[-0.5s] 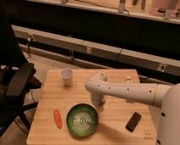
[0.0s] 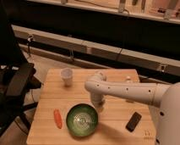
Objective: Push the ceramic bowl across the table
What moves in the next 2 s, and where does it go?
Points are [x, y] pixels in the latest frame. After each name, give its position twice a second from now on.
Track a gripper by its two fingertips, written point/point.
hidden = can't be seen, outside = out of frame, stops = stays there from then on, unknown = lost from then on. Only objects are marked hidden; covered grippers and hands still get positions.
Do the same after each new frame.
green ceramic bowl: [82, 120] [80, 121] [77, 123] [72, 125] [69, 127]
robot's right gripper: [99, 112]/[98, 111] [96, 112]/[96, 111] [93, 113]/[92, 112] [89, 114]/[89, 113] [85, 116]/[84, 115]

